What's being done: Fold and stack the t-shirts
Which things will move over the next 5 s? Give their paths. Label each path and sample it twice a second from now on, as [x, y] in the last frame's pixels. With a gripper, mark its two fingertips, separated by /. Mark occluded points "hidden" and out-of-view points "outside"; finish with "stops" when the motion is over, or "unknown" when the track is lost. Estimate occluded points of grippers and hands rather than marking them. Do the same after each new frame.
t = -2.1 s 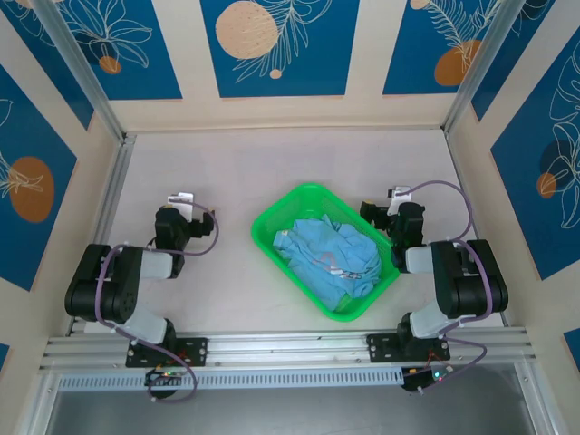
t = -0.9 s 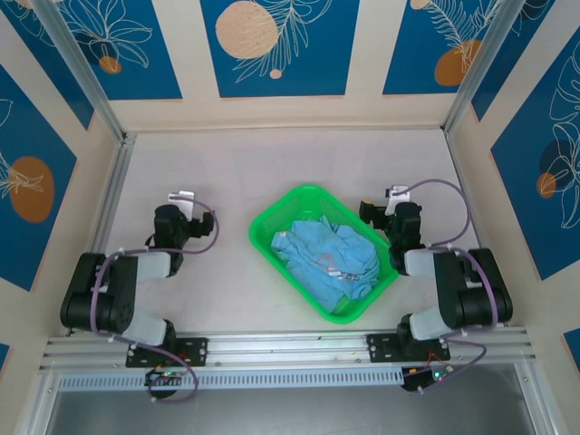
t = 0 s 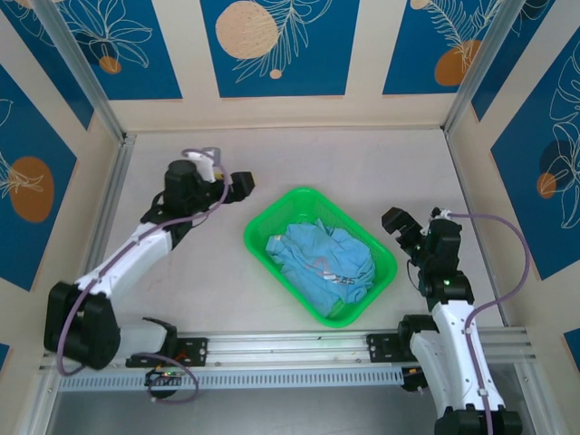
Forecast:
green plastic basket: [320, 257] [320, 257] [321, 235] [322, 211] [350, 192] [362, 186] stops
light blue t-shirt: [323, 264] [323, 264] [323, 240] [323, 216] [350, 198] [356, 191] [329, 178] [297, 168] [244, 179] [192, 191] [157, 206]
robot's left gripper: [227, 177]/[252, 176] [267, 197]/[290, 206] [273, 210]/[278, 212] [259, 206]/[264, 206] [289, 197]/[294, 196] [302, 189]/[321, 182] [287, 156]/[318, 150] [264, 167]/[292, 163] [268, 162]/[271, 162] [182, 136]/[183, 136] [174, 160]/[174, 160]
robot's right gripper: [390, 213]/[411, 232] [374, 233]/[401, 251] [372, 233]/[401, 249] [346, 221]/[369, 231] [342, 190]/[367, 202] [353, 192]/[354, 192] [348, 129]/[348, 130] [287, 129]/[287, 129] [260, 140]/[262, 140] [339, 162]/[363, 172] [290, 202]/[311, 201]

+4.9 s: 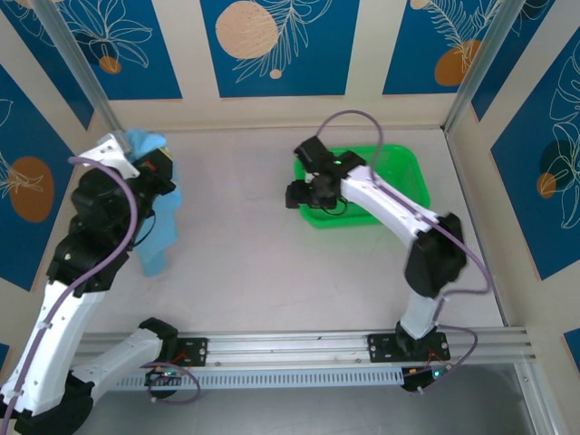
green plastic basket: [362, 186] [376, 176] [406, 148] [415, 130] [412, 134] stops
light blue t-shirt: [147, 200] [210, 236] [216, 237] [216, 237] [216, 237] [236, 224] [258, 219] [279, 223] [299, 226] [301, 222] [265, 204]
robot's left gripper: [162, 150]/[163, 150] [226, 221]/[226, 220] [247, 230]/[248, 230] [250, 231]/[251, 231] [251, 229]/[252, 229] [265, 207]/[266, 207] [307, 134]/[309, 134] [196, 222]/[214, 199] [229, 234]/[255, 223] [250, 223]/[274, 219] [205, 206]/[225, 194]
robot's right gripper: [295, 203]/[319, 203] [315, 194]/[320, 193] [347, 165]/[352, 164] [356, 148]/[361, 147] [347, 147]/[365, 146] [324, 140]/[348, 139] [334, 201]/[353, 205] [340, 211]/[361, 218] [360, 230]/[381, 240] [336, 226]/[349, 231] [287, 205]/[302, 212]

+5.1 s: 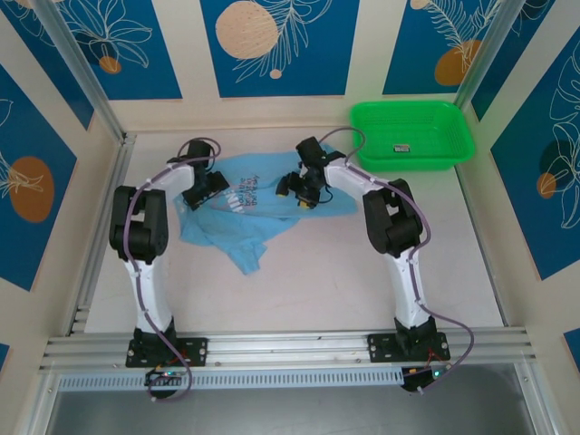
robot's left gripper: [202, 203]/[222, 190] [213, 217]/[235, 205] [231, 263]/[249, 254] [242, 257]/[242, 257] [228, 237]/[228, 237] [213, 258]/[232, 253] [202, 261]/[222, 255] [208, 262]/[228, 256] [207, 265]/[229, 256] [198, 271]/[217, 259] [226, 269]/[230, 266]
robot's right gripper: [281, 195]/[299, 203] [331, 187]/[349, 197] [343, 202]/[357, 209] [348, 207]/[348, 207] [339, 198]/[353, 204] [334, 222]/[346, 226] [334, 214]/[334, 214] [320, 160]/[330, 168] [336, 179]/[344, 183] [325, 189]/[333, 193] [324, 192]/[325, 192]

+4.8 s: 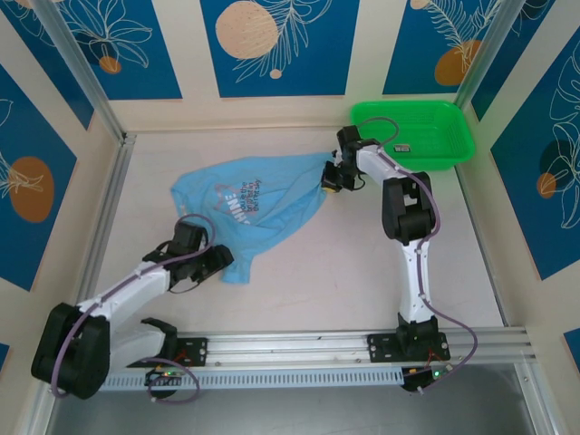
light blue t-shirt: [249, 206] [253, 204] [260, 212] [265, 217] stops
robot's left gripper: [214, 269]/[229, 259] [224, 252]/[224, 252] [215, 264]/[222, 262] [206, 254]/[228, 248] [195, 271]/[212, 260] [214, 273]/[219, 270] [248, 260]/[254, 258] [237, 244]/[261, 235] [213, 279]/[221, 272] [217, 278]/[226, 271] [219, 265]/[222, 263]
robot's right gripper: [324, 188]/[325, 189] [335, 189]/[336, 189] [336, 256]/[346, 256] [351, 250]/[365, 260] [354, 260]/[362, 268] [351, 261]/[352, 262] [349, 263]/[350, 264] [348, 261]/[349, 261] [344, 258]/[345, 259] stops

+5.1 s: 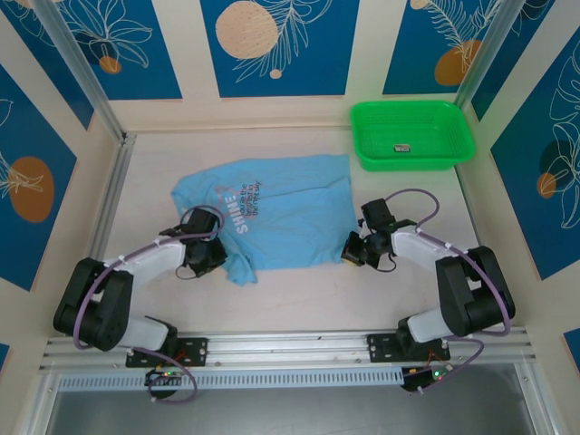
light blue t-shirt: [266, 216] [262, 218] [261, 220] [261, 220] [261, 220] [261, 220] [261, 220] [261, 218] [263, 214] [262, 191] [257, 137]
robot's left gripper: [219, 263]/[219, 263] [196, 246]/[196, 246] [176, 256]/[187, 251] [155, 281]/[171, 269] [165, 296]/[177, 286] [171, 294]/[181, 286] [175, 288]/[180, 284] [185, 275]/[185, 275] [177, 245]/[177, 245] [186, 196]/[186, 196] [158, 63]/[158, 63]
robot's right gripper: [344, 257]/[345, 257] [345, 251]/[346, 252] [346, 253]/[346, 253] [349, 254]/[350, 254] [349, 254]/[349, 254] [349, 254]/[349, 254] [349, 254]/[349, 254] [349, 253]/[350, 254] [359, 242]/[359, 242] [351, 189]/[351, 189] [355, 75]/[356, 76]

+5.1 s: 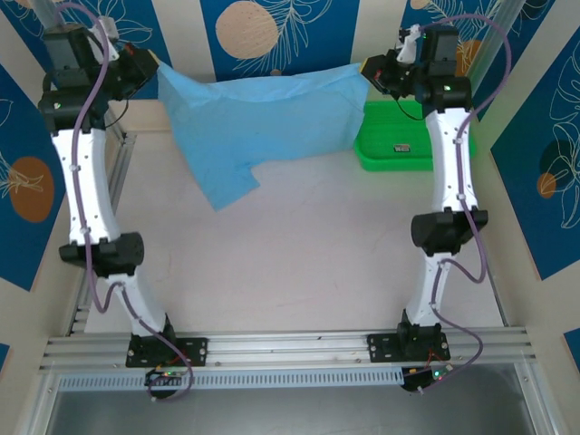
light blue t-shirt: [256, 126] [253, 158] [263, 180] [256, 121] [256, 191] [260, 214] [263, 226] [266, 234] [266, 229] [265, 213] [261, 210]
robot's left gripper: [156, 61]/[156, 61] [154, 127]/[154, 127] [170, 131]/[170, 131] [149, 51]/[149, 51] [169, 207]/[170, 207] [163, 239]/[178, 226] [198, 195]/[207, 189] [219, 169]/[226, 165] [213, 162]/[221, 157] [201, 154]/[209, 148] [180, 127]/[204, 110]
robot's right gripper: [359, 69]/[359, 70] [348, 111]/[349, 111] [344, 113]/[344, 113] [356, 63]/[356, 64] [336, 188]/[336, 188] [357, 233]/[372, 243] [335, 213]/[349, 219] [321, 202]/[332, 206] [306, 187]/[318, 190] [302, 162]/[318, 167] [295, 144]/[317, 148]

